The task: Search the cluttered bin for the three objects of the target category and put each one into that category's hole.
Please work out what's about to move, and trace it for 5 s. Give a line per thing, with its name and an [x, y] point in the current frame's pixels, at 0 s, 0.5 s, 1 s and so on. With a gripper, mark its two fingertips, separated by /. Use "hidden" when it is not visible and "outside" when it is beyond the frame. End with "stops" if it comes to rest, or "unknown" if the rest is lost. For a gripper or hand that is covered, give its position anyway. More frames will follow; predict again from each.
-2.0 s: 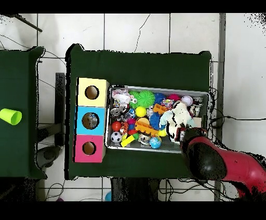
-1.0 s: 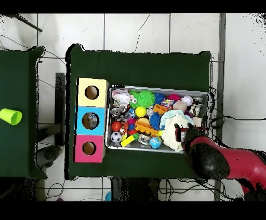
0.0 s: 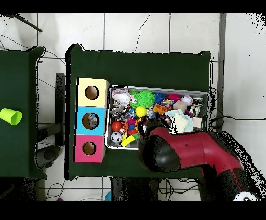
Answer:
gripper: [150, 116]/[159, 112] [140, 116]/[149, 112] [145, 119]/[154, 116] [145, 122]/[154, 119] [141, 123]/[150, 121] [136, 125]/[144, 122] [134, 127]/[142, 124] [135, 131]/[143, 128] [137, 133]/[145, 131] [136, 125]/[144, 123] [136, 116]/[144, 114]

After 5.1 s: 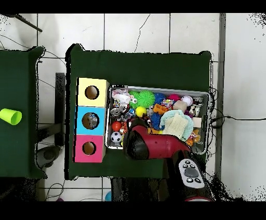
gripper: [137, 114]/[145, 113] [136, 113]/[144, 111] [133, 116]/[141, 115] [130, 117]/[138, 116] [130, 116]/[137, 115] [129, 118]/[137, 117] [129, 117]/[137, 116] [131, 112]/[138, 111] [134, 107]/[142, 106] stops

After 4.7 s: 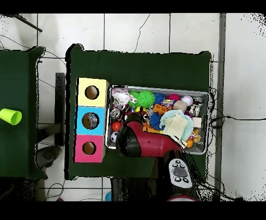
gripper: [134, 107]/[142, 106] [134, 108]/[142, 108] [133, 111]/[141, 111] [133, 113]/[140, 112] [133, 112]/[141, 111] [131, 110]/[139, 110] [128, 109]/[137, 109] [130, 108]/[138, 108] [131, 108]/[139, 108] [128, 110]/[136, 110] [127, 111]/[135, 111]

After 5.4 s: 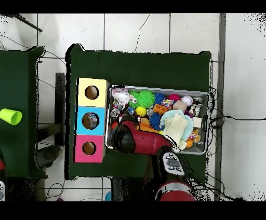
gripper: [128, 111]/[136, 111] [129, 112]/[137, 112] [129, 112]/[137, 112] [129, 112]/[137, 112] [129, 113]/[137, 113] [129, 113]/[137, 113] [129, 111]/[137, 111] [130, 110]/[137, 110] [129, 110]/[137, 110] [129, 110]/[137, 110] [133, 110]/[133, 110]

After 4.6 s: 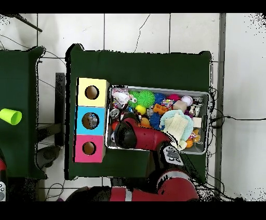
gripper: [129, 110]/[136, 110] [133, 110]/[133, 110] [133, 108]/[133, 108] [136, 103]/[136, 103] [137, 100]/[137, 100] [136, 104]/[136, 104] [132, 108]/[138, 108] [131, 109]/[139, 109] [131, 110]/[139, 110] [130, 113]/[137, 113] [129, 115]/[136, 115]

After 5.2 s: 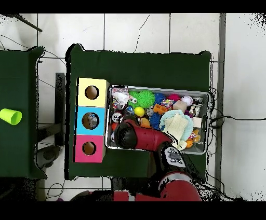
crushed clear plastic bottle: [128, 112] [128, 111] [128, 111] [128, 110] [127, 110] [127, 109] [126, 109] [126, 109] [126, 107] [127, 104] [128, 101]
gripper: [127, 114]/[135, 114] [127, 114]/[134, 114] [127, 114]/[134, 114] [126, 112]/[134, 112] [126, 112]/[134, 112] [127, 111]/[134, 111] [129, 110]/[132, 110] [130, 110]/[132, 110] [130, 106]/[132, 106] [131, 103]/[134, 103] [132, 102]/[134, 102]

